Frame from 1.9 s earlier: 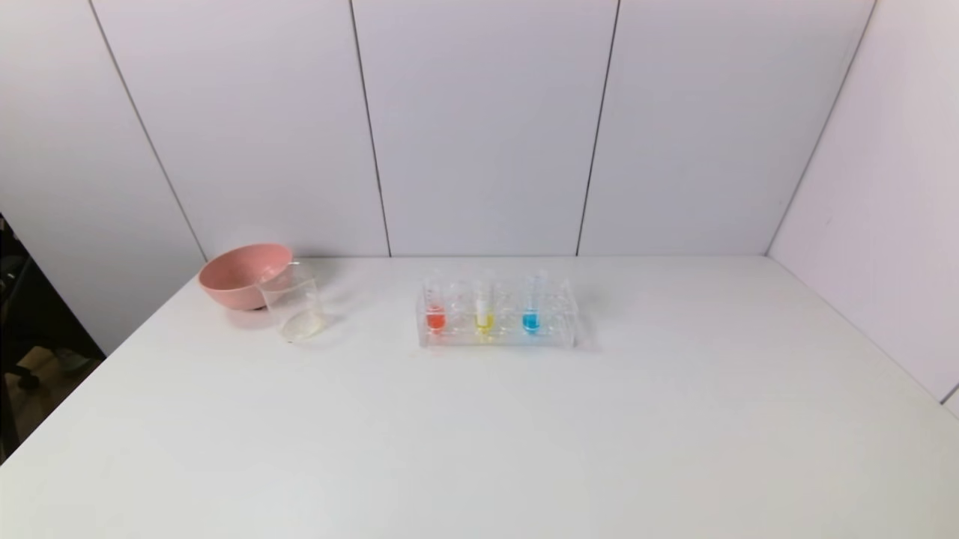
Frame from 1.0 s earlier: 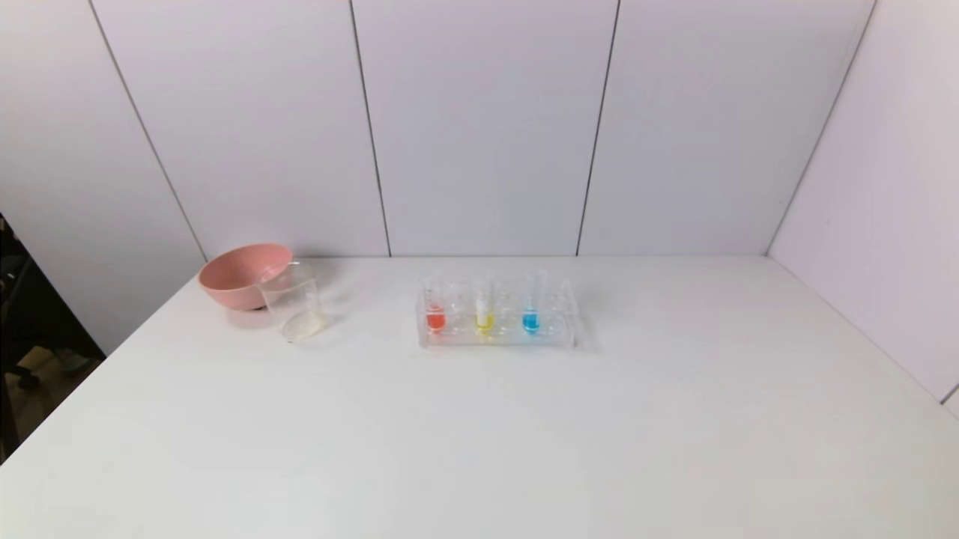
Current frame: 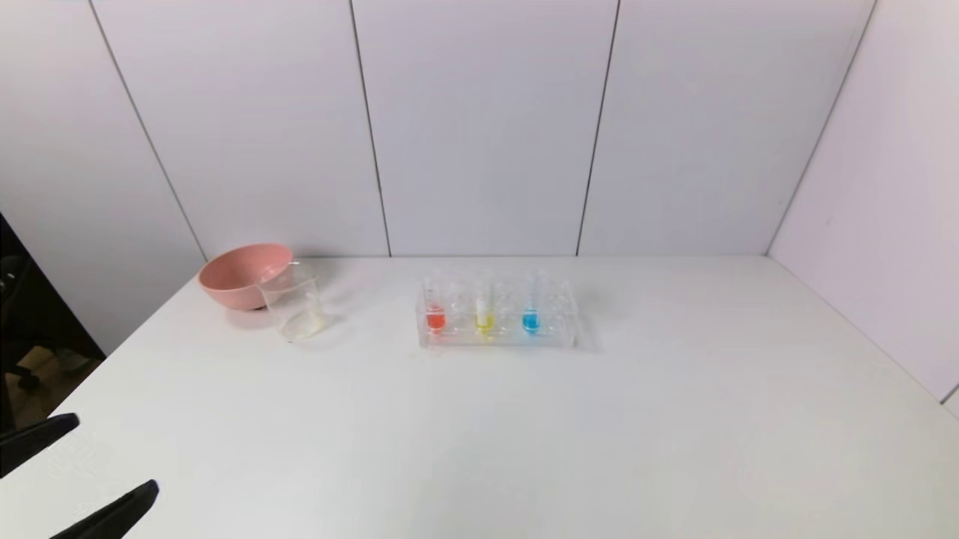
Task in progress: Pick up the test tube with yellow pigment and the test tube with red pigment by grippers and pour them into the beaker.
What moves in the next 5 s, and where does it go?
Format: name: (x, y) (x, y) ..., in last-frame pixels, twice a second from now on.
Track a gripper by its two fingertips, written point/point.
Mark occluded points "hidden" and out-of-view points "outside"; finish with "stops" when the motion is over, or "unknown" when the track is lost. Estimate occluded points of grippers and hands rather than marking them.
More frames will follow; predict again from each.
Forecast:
test tube with red pigment: (435, 304) (435, 304) (435, 304) hidden hidden hidden hidden hidden hidden hidden (354, 258)
robot's left gripper: (69, 424)/(140, 476) (250, 365)/(310, 405) (365, 324)/(439, 339) (396, 300)/(467, 307) (402, 291)/(469, 297) (402, 285)/(465, 290) (409, 283)/(465, 288) (431, 286)/(446, 287) (435, 260)/(450, 263) (433, 240)/(449, 243) (358, 230)/(374, 234)

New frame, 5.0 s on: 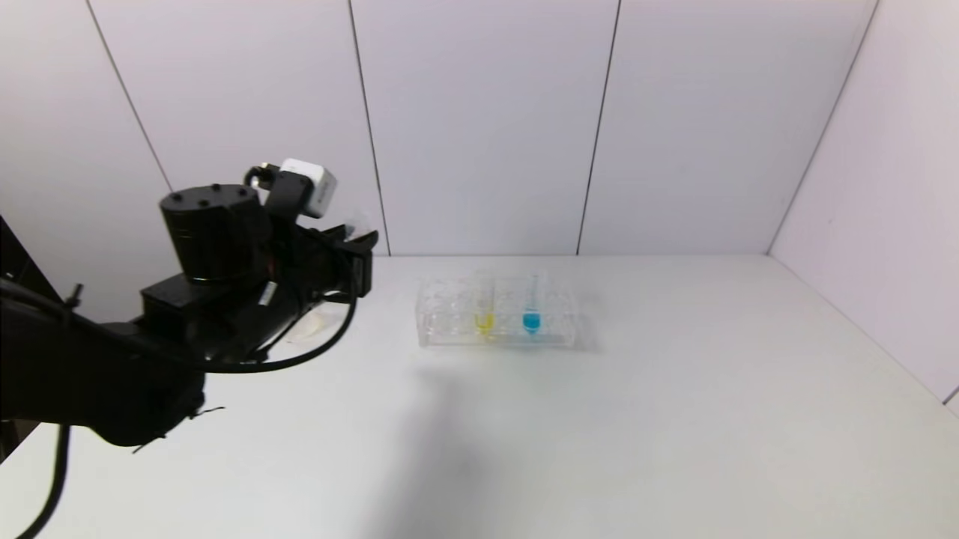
test tube with red pigment: (354, 258) (307, 263) (259, 268) (222, 271) (226, 266) (224, 268) stops
robot's left gripper: (358, 230)/(374, 234) (222, 250)/(236, 254) (207, 246)/(219, 251) (230, 251)/(240, 258) (237, 244)/(245, 252) (229, 260)/(235, 270) (236, 259)/(241, 270) (238, 261)/(243, 273) (242, 267)/(246, 279) (237, 265)/(241, 278) (233, 268)/(235, 282)

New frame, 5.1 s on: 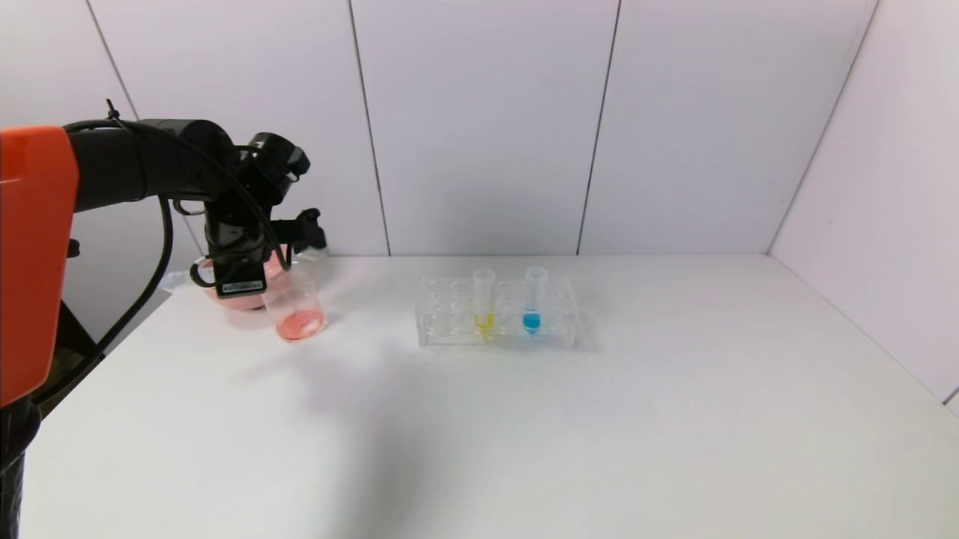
test tube with red pigment: (222, 274) (218, 269) (214, 260) (203, 241) (189, 238) hidden (242, 260) (247, 273) (252, 280) hidden hidden
robot's left gripper: (233, 267)/(235, 281) (231, 262)/(234, 276) (238, 245)/(246, 257) (210, 207)/(227, 213) (174, 210)/(194, 211) (201, 205)/(218, 204) (225, 214)/(240, 213) (213, 216)/(250, 212) (185, 203)/(258, 198) (242, 262)/(313, 274) (348, 322)/(425, 356)

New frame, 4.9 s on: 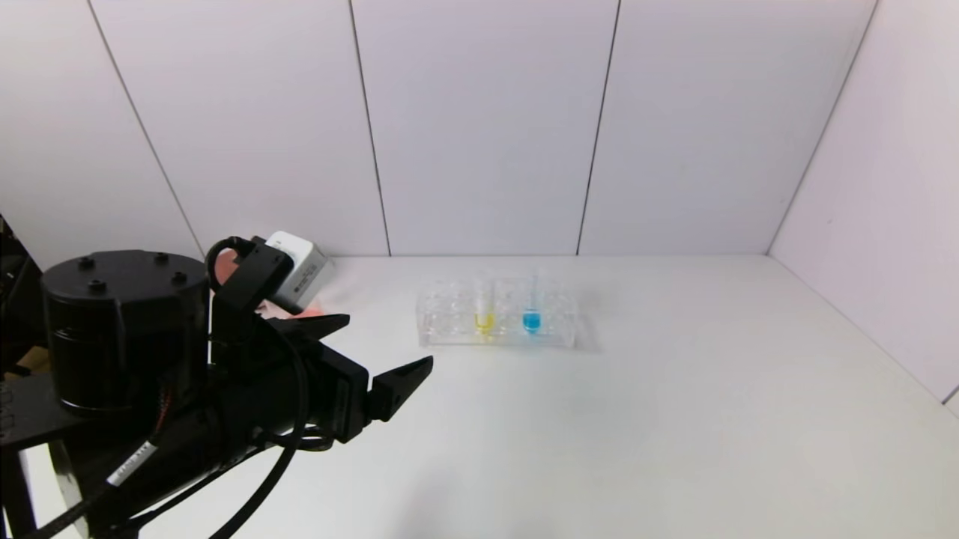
test tube with yellow pigment: (484, 304) (484, 304) hidden hidden hidden hidden hidden hidden hidden hidden (442, 249)
robot's left gripper: (339, 319)/(414, 356) (415, 320)/(495, 342) (467, 293)/(540, 302) (464, 292)/(531, 299) (454, 276)/(519, 279) (460, 277)/(522, 282) (458, 276)/(513, 280) (475, 277)/(490, 278) (476, 269)/(491, 270) (481, 225)/(497, 227) (459, 217)/(475, 220)

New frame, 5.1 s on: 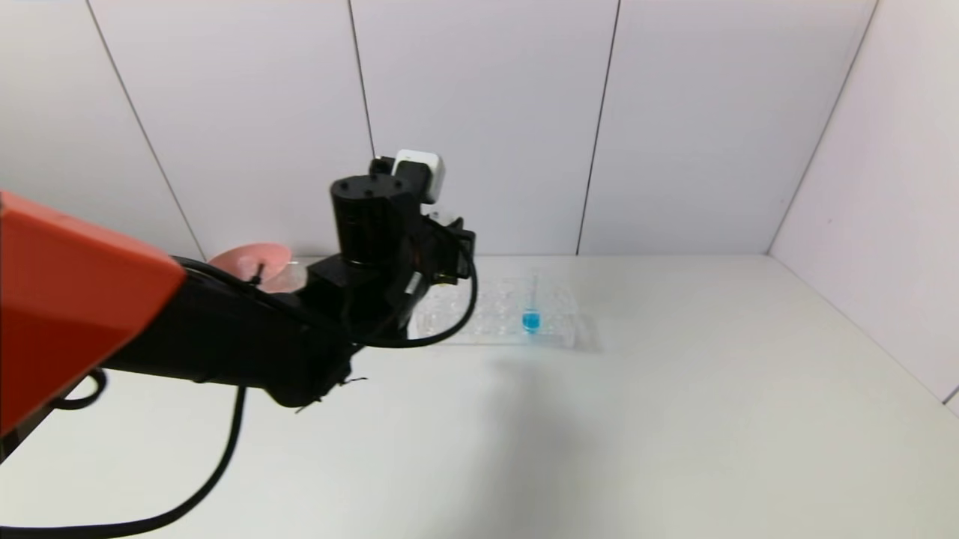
test tube with yellow pigment: (442, 249) (278, 253) (204, 259) (208, 270) (214, 269) (220, 268) (220, 269) (219, 269) (221, 271) stops
robot's left gripper: (446, 218)/(463, 220) (286, 219)/(302, 221) (212, 227)/(224, 232) (223, 247)/(232, 254) (221, 253)/(229, 262) (240, 246)/(248, 257) (250, 243)/(257, 255) (241, 248)/(246, 261) (245, 257)/(249, 270) (245, 263)/(248, 277) (235, 265)/(238, 279)

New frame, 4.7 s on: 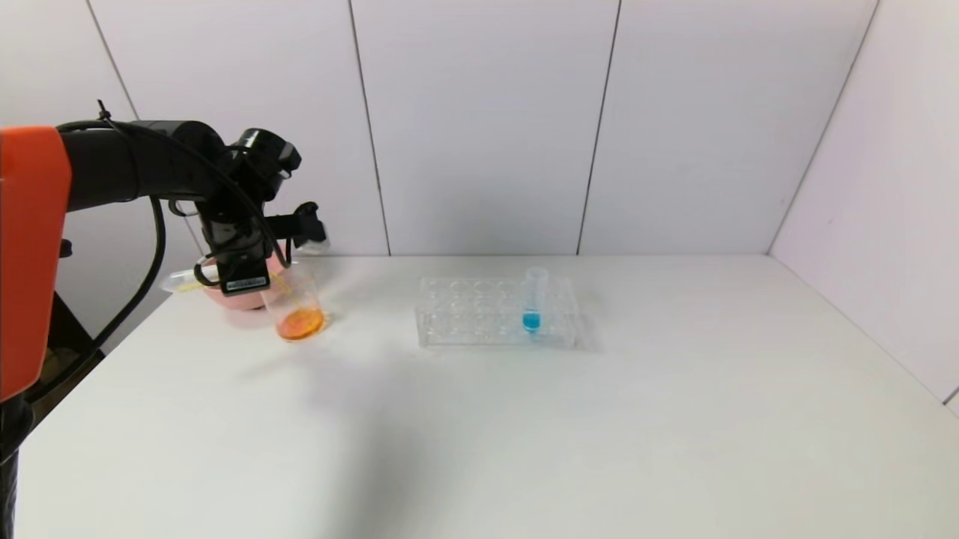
test tube with yellow pigment: (223, 275) (227, 274) (220, 267) (211, 261) (201, 250) (212, 233) (233, 241) (250, 256) (264, 269) stops
robot's left gripper: (240, 265)/(243, 279) (238, 266)/(241, 281) (242, 261)/(247, 275) (226, 225)/(241, 233) (197, 219)/(217, 221) (194, 200)/(213, 198) (215, 208)/(231, 205) (207, 213)/(248, 206) (173, 199)/(246, 188) (75, 152)/(177, 157) outside

